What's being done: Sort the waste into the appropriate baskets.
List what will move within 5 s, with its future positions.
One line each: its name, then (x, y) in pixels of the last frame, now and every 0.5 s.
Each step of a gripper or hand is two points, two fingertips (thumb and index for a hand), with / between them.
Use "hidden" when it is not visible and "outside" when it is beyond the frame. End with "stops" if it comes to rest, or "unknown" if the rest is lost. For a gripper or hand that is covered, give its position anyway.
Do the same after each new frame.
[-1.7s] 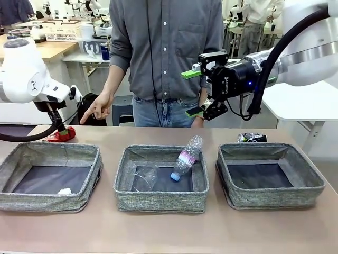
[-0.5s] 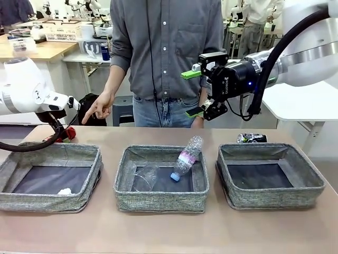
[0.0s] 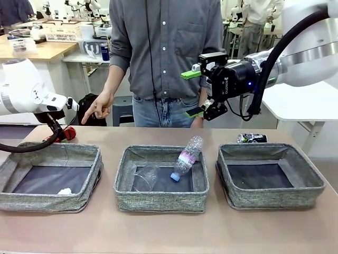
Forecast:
dented red soda can: (60, 135) (58, 136) (58, 137) (50, 125) (53, 122) (59, 121) (66, 121) (71, 121) (71, 122) (74, 123) (119, 109)
hand on the left: (100, 117)/(82, 124) (99, 117)/(81, 124) (98, 117)/(80, 124) (116, 117)/(113, 123) (123, 120)/(123, 126) (126, 124)/(125, 130) (129, 127)/(127, 134) (133, 130)/(130, 138) (138, 130)/(135, 138) stops
robot's left gripper: (64, 143)/(60, 135) (63, 140)/(62, 137) (64, 140)/(62, 136) (58, 129)/(55, 125) (39, 114)/(35, 111) (35, 118)/(31, 114) (67, 121)/(61, 119) (69, 121)/(63, 119) (73, 121)/(67, 120) (83, 122)/(76, 123) (114, 115)/(102, 118)
robot's right gripper: (187, 113)/(182, 78) (187, 113)/(182, 78) (187, 113)/(182, 78) (187, 113)/(182, 78) (187, 113)/(182, 77) (187, 113)/(182, 78) (187, 113)/(182, 78) (187, 113)/(182, 78) (187, 113)/(182, 78) (190, 117)/(184, 82) (248, 128)/(246, 91)

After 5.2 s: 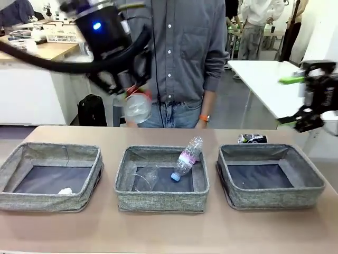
dented red soda can: (137, 104) (155, 60) (163, 53) (170, 47) (172, 49) (172, 49) (172, 49) (172, 49) (172, 49) (215, 81) (268, 122)
hand on the right: (194, 133)/(197, 142) (194, 132)/(197, 141) (194, 132)/(196, 141) (194, 132)/(197, 141) (194, 132)/(197, 141) (197, 128)/(200, 137) (210, 114)/(211, 122) (217, 119)/(227, 129) (225, 124)/(243, 137) (226, 125)/(246, 138) (226, 125)/(246, 138)
robot's left gripper: (143, 102)/(130, 107) (169, 54)/(155, 59) (172, 52)/(158, 57) (179, 45)/(165, 50) (180, 47)/(167, 52) (180, 47)/(167, 52) (180, 47)/(167, 52) (180, 47)/(167, 52) (180, 47)/(167, 52) (213, 46)/(199, 52) (281, 113)/(268, 114)
robot's right gripper: (274, 121)/(277, 83) (270, 126)/(271, 88) (270, 126)/(271, 88) (270, 126)/(271, 88) (270, 126)/(271, 88) (270, 126)/(271, 88) (270, 126)/(271, 88) (270, 126)/(271, 88) (270, 126)/(271, 88) (301, 154)/(294, 123) outside

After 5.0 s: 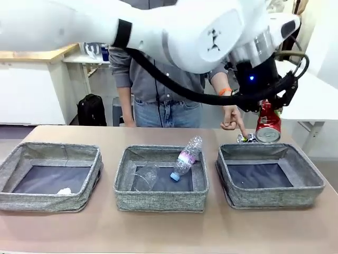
dented red soda can: (268, 122) (265, 131) (265, 141) (269, 157) (258, 175) stops
hand on the left: (136, 129)/(133, 138) (136, 129)/(133, 138) (136, 129)/(133, 138) (136, 129)/(133, 138) (136, 129)/(132, 138) (134, 129)/(131, 138) (130, 129)/(127, 137) (121, 127)/(119, 136) (122, 128)/(120, 137) (127, 128)/(124, 137) (139, 128)/(136, 137)
hand on the right: (226, 125)/(246, 138) (226, 125)/(246, 138) (226, 125)/(247, 138) (226, 125)/(247, 137) (226, 125)/(246, 137) (218, 123)/(232, 133) (185, 121)/(183, 125) (185, 130)/(188, 138) (184, 130)/(187, 139) (187, 130)/(190, 139) (194, 131)/(197, 140)
robot's left gripper: (281, 113)/(268, 114) (268, 135)/(257, 135) (271, 137)/(260, 138) (284, 145)/(261, 147) (288, 141)/(261, 143) (289, 136)/(257, 139) (272, 118)/(241, 123) (199, 88)/(173, 102) (140, 64)/(130, 96) (92, 77)/(95, 112) (92, 67)/(95, 103)
robot's right gripper: outside outside outside outside outside outside outside (271, 132)/(269, 105) (239, 118)/(238, 85) (242, 94)/(242, 56) (240, 100)/(239, 63)

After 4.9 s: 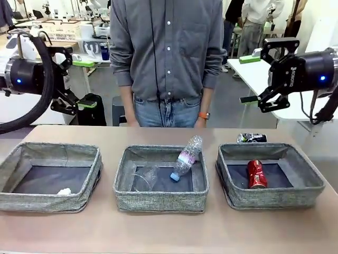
hand on the right: (193, 131)/(196, 140) (195, 129)/(197, 137) (196, 117)/(197, 123) (227, 112)/(239, 120) (226, 116)/(245, 125) (225, 116)/(244, 125) (224, 116)/(244, 125) stops
robot's right gripper: (240, 100)/(239, 63) (240, 100)/(239, 63) (240, 100)/(239, 63) (240, 100)/(239, 63) (240, 100)/(239, 63) (241, 112)/(234, 80) (264, 101)/(250, 96) (266, 102)/(255, 102) (271, 125)/(274, 137) (277, 119)/(278, 133) (270, 114)/(275, 131)

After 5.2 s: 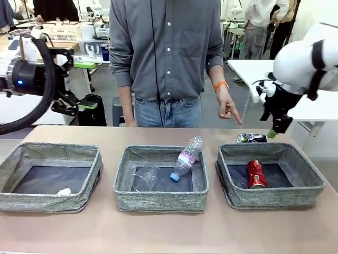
hand on the right: (222, 115)/(241, 124) (221, 115)/(241, 125) (221, 116)/(240, 125) (221, 117)/(240, 126) (220, 117)/(239, 126) (220, 117)/(239, 126) (220, 116)/(239, 125) (219, 116)/(238, 125) (219, 116)/(238, 125) (219, 116)/(238, 125) (215, 116)/(229, 123)
robot's right gripper: (263, 121)/(269, 136) (262, 123)/(268, 138) (262, 120)/(268, 135) (254, 120)/(258, 134) (252, 125)/(256, 139) (254, 132)/(258, 146) (256, 135)/(260, 148) (255, 136)/(259, 150) (256, 144)/(257, 147) (255, 144)/(256, 147) (255, 140)/(257, 148)

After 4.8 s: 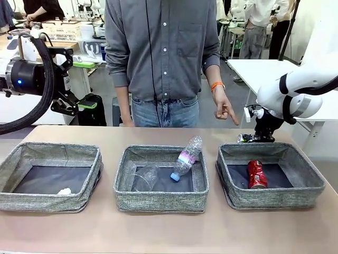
black and green drink can: (252, 139) (253, 129) (253, 112) (249, 103) (242, 103) (223, 80) (216, 72) (213, 70) (210, 68) (186, 59) (163, 47)
hand on the left: (135, 129)/(132, 137) (132, 129)/(128, 137) (124, 128)/(121, 137) (119, 128)/(117, 137) (118, 128)/(116, 137) (122, 128)/(119, 137) (128, 128)/(126, 137) (135, 128)/(132, 137) (142, 129)/(139, 137) (137, 129)/(134, 137) (135, 129)/(132, 138)
hand on the right: (219, 116)/(238, 125) (208, 115)/(217, 120) (193, 124)/(196, 130) (184, 131)/(187, 139) (182, 130)/(185, 139) (182, 130)/(185, 139) (188, 131)/(191, 139) (196, 132)/(199, 140) (204, 133)/(206, 141) (197, 132)/(200, 141) (194, 132)/(197, 141)
robot's right gripper: (255, 141)/(257, 148) (254, 135)/(256, 142) (260, 109)/(261, 116) (249, 104)/(249, 112) (250, 106)/(251, 115) (229, 82)/(223, 90) (227, 80)/(219, 88) (227, 80)/(219, 88) (221, 76)/(211, 83) (193, 72)/(175, 74) (171, 58)/(149, 56)

